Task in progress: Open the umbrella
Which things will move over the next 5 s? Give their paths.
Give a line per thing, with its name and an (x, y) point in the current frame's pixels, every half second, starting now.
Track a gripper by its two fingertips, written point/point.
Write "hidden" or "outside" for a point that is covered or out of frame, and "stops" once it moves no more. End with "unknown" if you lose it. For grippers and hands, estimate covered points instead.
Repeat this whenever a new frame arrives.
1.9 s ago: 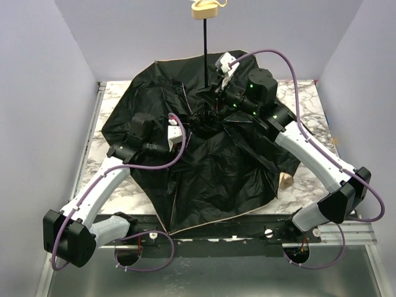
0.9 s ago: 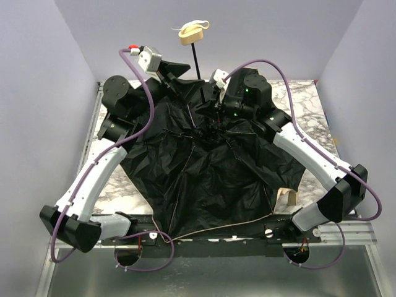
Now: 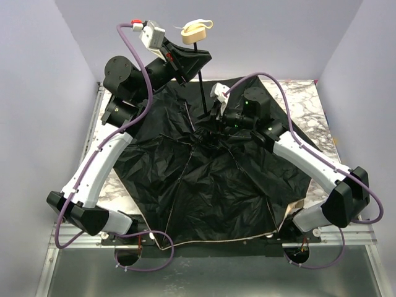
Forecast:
beige umbrella with black lining: (212, 150) (221, 143) (232, 119) (256, 86) (285, 61) (291, 61) (292, 62) (298, 65) (293, 69) (288, 70) (265, 64)
robot's left gripper: (208, 52)/(209, 52) (208, 47)/(208, 48) (191, 51)/(202, 65) (176, 106)/(190, 136) (148, 117)/(168, 125) (166, 97)/(181, 113) (196, 124)/(206, 142) (195, 153)/(197, 157) (192, 161)/(193, 162) (190, 155)/(190, 156) (187, 143)/(187, 144)
robot's right gripper: (196, 123)/(198, 118) (203, 119)/(205, 114) (206, 99)/(206, 97) (215, 72)/(215, 70) (236, 69)/(236, 67) (243, 73)/(243, 72) (244, 79)/(243, 78) (252, 77)/(252, 76) (250, 81)/(249, 78) (251, 77)/(250, 74) (240, 58)/(240, 56)

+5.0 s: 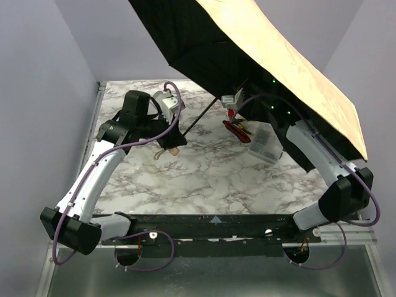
beige umbrella with black lining: (265, 64) (260, 62) (260, 62) (267, 66) (275, 69) (277, 67) (267, 55) (257, 43) (245, 32) (232, 29) (237, 32)
robot's left gripper: (187, 144)/(187, 144) (186, 143)/(187, 143) (185, 140)/(186, 141) (187, 134)/(188, 135) (195, 138)/(196, 138) (198, 136)/(199, 136) (199, 134)/(200, 134) (199, 119)/(199, 120) (199, 110)/(200, 111) (200, 110)/(201, 110) (204, 112)/(204, 113)
robot's right gripper: (241, 58)/(240, 56) (238, 52)/(238, 50) (238, 50)/(238, 48) (247, 53)/(247, 52) (260, 57)/(259, 48) (243, 77)/(240, 67) (241, 106)/(250, 87) (217, 87)/(230, 81) (207, 70)/(217, 69) (211, 75)/(222, 74) (202, 68)/(208, 71)

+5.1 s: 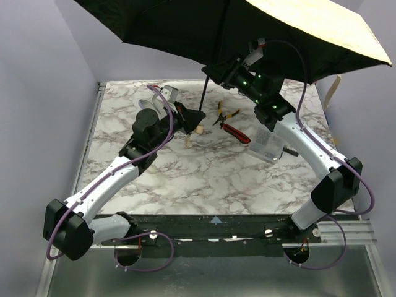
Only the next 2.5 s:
beige umbrella with black lining: (238, 32) (244, 37) (245, 65) (240, 87) (235, 116) (235, 118)
robot's left gripper: (204, 113)/(205, 113) (187, 110)/(204, 119) (137, 131)/(158, 134) (127, 145)/(148, 146) (127, 155)/(148, 160) (127, 161)/(146, 174)
robot's right gripper: (203, 68)/(207, 69) (221, 73)/(221, 73) (231, 100)/(232, 100) (229, 114)/(229, 114) (229, 127)/(237, 126) (237, 150)/(254, 139)

